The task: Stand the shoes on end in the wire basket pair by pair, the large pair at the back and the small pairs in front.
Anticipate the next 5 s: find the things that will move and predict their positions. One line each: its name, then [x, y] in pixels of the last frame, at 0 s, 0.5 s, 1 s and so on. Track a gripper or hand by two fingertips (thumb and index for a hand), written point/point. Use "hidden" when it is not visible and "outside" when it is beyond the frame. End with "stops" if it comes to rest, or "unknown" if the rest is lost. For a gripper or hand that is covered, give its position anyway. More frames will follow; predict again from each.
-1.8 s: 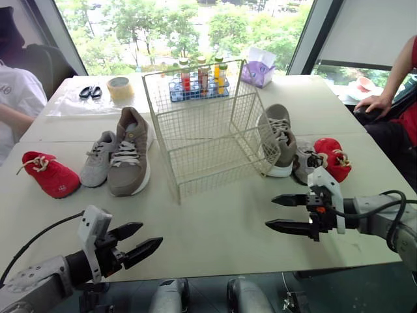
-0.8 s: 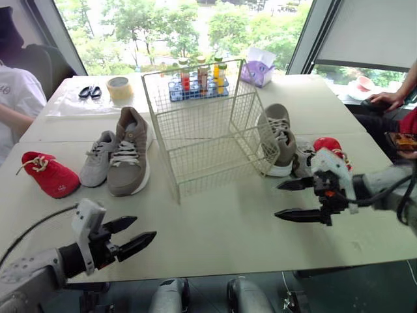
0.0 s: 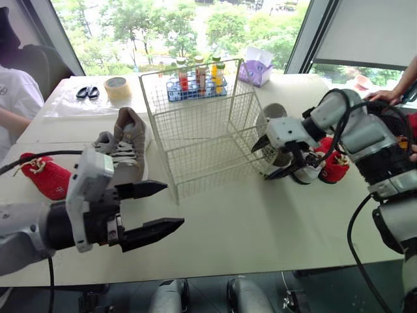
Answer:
white wire basket: [205, 129] [201, 127] [197, 126] [195, 126] stops
large brown sneaker: [275, 140] [274, 139] [273, 139] [272, 139] [273, 139] [273, 140] [270, 140] [271, 139] [270, 138] [268, 135] [297, 71]
small white shoe: [306, 162] [305, 162] [303, 162] [303, 162] [304, 162] [305, 162] [302, 162] [303, 162] [303, 162] [301, 157] [297, 151]
left gripper: [168, 185]/[185, 220] [169, 187]/[185, 219] [169, 189]/[186, 218] [172, 192]/[188, 221] [174, 186]/[191, 213] [180, 178]/[198, 201] [187, 188]/[206, 209] [181, 189]/[201, 210] [180, 188]/[200, 209] [180, 187]/[200, 207] [169, 150]/[185, 167]
right gripper: [251, 151]/[265, 179] [244, 162]/[251, 180] [237, 173]/[237, 180] [234, 174]/[232, 180] [249, 135]/[240, 151] [280, 100]/[261, 120] [283, 132]/[265, 140] [276, 134]/[262, 142] [276, 136]/[260, 143] [275, 135]/[263, 142] [309, 77]/[299, 86]
hand on the left: [390, 106]/[365, 98] [394, 119]/[379, 122] [398, 132]/[392, 145] [395, 133]/[387, 140] [390, 132]/[379, 133] [389, 131]/[377, 134] [391, 133]/[379, 133] [390, 134]/[378, 135] [390, 134]/[378, 135] [388, 134]/[377, 134] [394, 130]/[383, 131]
hand on the right: [412, 147]/[410, 158] [406, 146]/[408, 154] [400, 145]/[405, 150] [392, 152]/[397, 158] [387, 157]/[391, 164] outside [382, 159]/[388, 165] [383, 160]/[388, 166] [383, 160]/[389, 166] [382, 160]/[387, 166] outside

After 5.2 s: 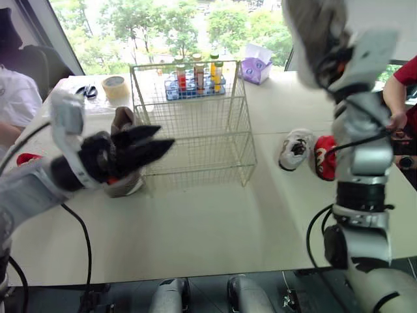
large brown sneaker: [317, 29] [253, 11] [198, 38] [176, 38] [147, 13] [176, 20] [166, 23] [179, 29] [189, 39] [193, 35] [219, 38]
left gripper: [162, 127]/[175, 140] [85, 14]/[92, 18] [116, 32]/[124, 34] [137, 45]/[142, 39] [135, 29]/[132, 18] [154, 53]/[152, 44] [145, 55]/[143, 45] [154, 63]/[153, 53] [163, 74]/[164, 67] [150, 91]/[160, 87] [98, 123]/[124, 125]
right gripper: [332, 39]/[321, 49] [301, 1]/[296, 8] [254, 15]/[246, 36] [246, 27]/[241, 41] [253, 27]/[247, 24] [242, 5]/[236, 0] [241, 12]/[236, 8] [240, 12]/[234, 8] [240, 0]/[231, 0] [232, 3]/[224, 6] [240, 18]/[223, 37]
hand on the left: [397, 127]/[387, 129] [392, 127]/[381, 128] outside outside [401, 134]/[389, 134] [401, 134]/[389, 134] [401, 134]/[389, 134] [401, 134]/[389, 134] [401, 134]/[389, 134] [398, 131]/[386, 130] [386, 108]/[374, 104]
hand on the right: outside [386, 155]/[392, 161] outside outside [395, 161]/[400, 167] [395, 161]/[400, 167] [395, 161]/[400, 167] [395, 161]/[400, 167] [395, 161]/[400, 167] [399, 142]/[386, 149] outside

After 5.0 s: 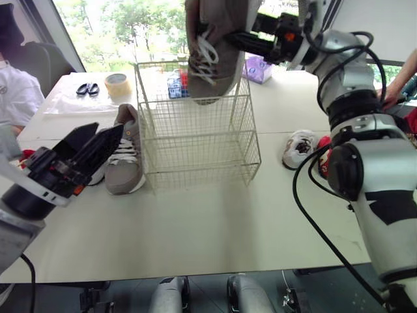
large brown sneaker: [219, 38] [208, 53] [187, 78] [191, 79] [195, 79] [193, 78] [196, 77] [191, 74] [196, 57] [207, 65] [218, 73]
left gripper: [98, 123]/[124, 125] [105, 121]/[129, 124] [109, 119]/[131, 121] [93, 110]/[120, 111] [76, 103]/[106, 106] [88, 105]/[113, 116] [120, 112]/[139, 131] [137, 123]/[156, 142] [177, 132]/[196, 152] [177, 132]/[195, 154] [177, 131]/[195, 155]
right gripper: [240, 18]/[223, 37] [233, 33]/[219, 60] [235, 40]/[219, 69] [227, 53]/[206, 78] [243, 61]/[221, 88] [244, 57]/[226, 85] [210, 50]/[192, 61] [204, 57]/[196, 70] [205, 38]/[200, 50] [214, 49]/[210, 60] [223, 61]/[220, 70]
hand on the left: [386, 108]/[374, 104] [379, 108]/[365, 99] [377, 104]/[361, 99] [376, 110]/[355, 104] [381, 113]/[360, 108] outside [380, 112]/[358, 106] stops
hand on the right: outside [409, 143]/[412, 152] outside [404, 147]/[390, 158] [409, 151]/[395, 161] outside [407, 150]/[394, 160] [405, 149]/[392, 158] [405, 149]/[391, 158] [408, 151]/[393, 158] [410, 153]/[395, 159]

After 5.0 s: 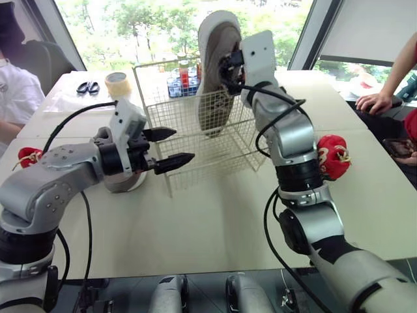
white wire basket: [202, 125] [203, 127] [199, 128] [202, 128] [203, 125] [205, 122] [207, 121] [209, 121] [210, 119] [214, 119] [213, 119]
large brown sneaker: [218, 73] [222, 75] [218, 77] [223, 78] [226, 78] [230, 79] [234, 79] [237, 78] [239, 75] [242, 76] [242, 76]
large brown sneaker: [126, 149] [129, 149] [126, 151] [129, 151] [128, 151] [129, 151] [130, 150] [130, 150] [129, 148] [130, 146] [115, 132]
left gripper: [177, 131]/[195, 155] [147, 130]/[166, 152] [144, 155]/[156, 181] [149, 171]/[164, 200] [150, 163]/[166, 190] [152, 158]/[168, 184] [113, 135]/[133, 153] [78, 110]/[100, 119] [96, 104]/[114, 110] [124, 122]/[131, 125] [120, 119]/[124, 122]
right gripper: [223, 61]/[220, 70] [268, 57]/[241, 89] [246, 136]/[253, 171] [244, 158]/[247, 170] [238, 158]/[238, 166] [234, 159]/[232, 167] [239, 143]/[238, 158] [245, 130]/[246, 153] [248, 141]/[249, 166] [256, 140]/[254, 165] [258, 144]/[255, 168]
hand on the left: [379, 113]/[356, 108] outside outside [367, 114]/[346, 106] [357, 116]/[342, 104] [368, 118]/[353, 110] outside outside outside outside outside
hand on the right: [410, 153]/[395, 159] outside outside [389, 153]/[386, 156] [384, 151]/[386, 158] [388, 152]/[388, 159] outside outside outside outside outside

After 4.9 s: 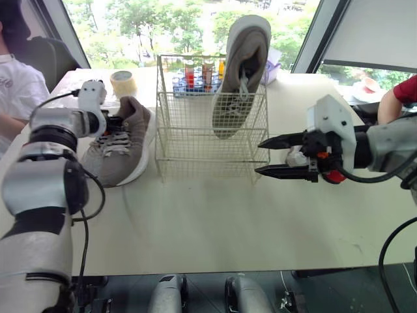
white wire basket: [213, 119] [214, 119] [215, 119] [214, 119] [215, 119] [215, 119] [215, 120] [214, 121] [212, 122] [209, 122] [203, 123]
large brown sneaker: [242, 76] [243, 77] [245, 77] [243, 77] [244, 77] [243, 78] [245, 78] [244, 80] [241, 81] [237, 81] [231, 78]
large brown sneaker: [121, 143] [94, 86] [67, 29] [168, 7] [184, 33] [186, 49] [196, 71] [199, 79] [197, 81] [194, 81] [187, 80]
small white shoe: [302, 153] [303, 153] [304, 153] [303, 153] [304, 153] [303, 153] [304, 154] [303, 153] [301, 153] [301, 149] [381, 7]
left gripper: [120, 119]/[124, 122] outside outside outside [163, 3]/[173, 10] [157, 24]/[174, 27] [133, 69]/[160, 71] [158, 140]/[182, 151] [174, 173]/[197, 191] [180, 184]/[201, 205] [129, 98]/[137, 100]
right gripper: [257, 146]/[254, 170] [261, 137]/[256, 160] [264, 128]/[258, 151] [289, 102]/[279, 125] [294, 105]/[283, 127] [287, 110]/[277, 132] [292, 95]/[272, 118] [314, 142]/[294, 147] [306, 154]/[288, 159] [303, 150]/[286, 156] [381, 3]/[357, 10]

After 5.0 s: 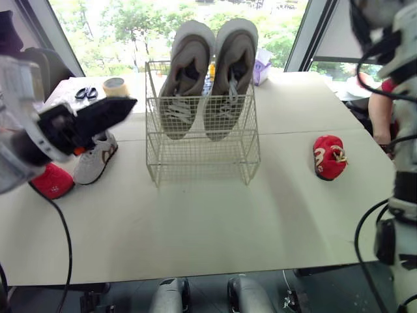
small white shoe: [381, 7] [238, 16] [224, 36] [211, 56] [199, 54] [190, 36] [193, 31] [206, 35] [219, 38] [225, 66] [228, 99]
left gripper: [129, 98]/[137, 100] [132, 51]/[139, 59] [133, 58]/[140, 64] [133, 65]/[141, 69] [141, 60]/[145, 59] [153, 46]/[153, 38] [164, 50]/[164, 41] [174, 67]/[177, 60] [185, 83]/[191, 78] [174, 104]/[186, 103] [158, 126]/[177, 130]
right gripper: [381, 3]/[357, 10] [257, 23]/[241, 57] [250, 34]/[236, 75] [243, 45]/[231, 93] [252, 47]/[241, 83] [273, 43]/[261, 54] [276, 35]/[264, 35] [266, 24]/[256, 23] [256, 14]/[248, 12] [252, 40]/[243, 47] [248, 74]/[239, 95]

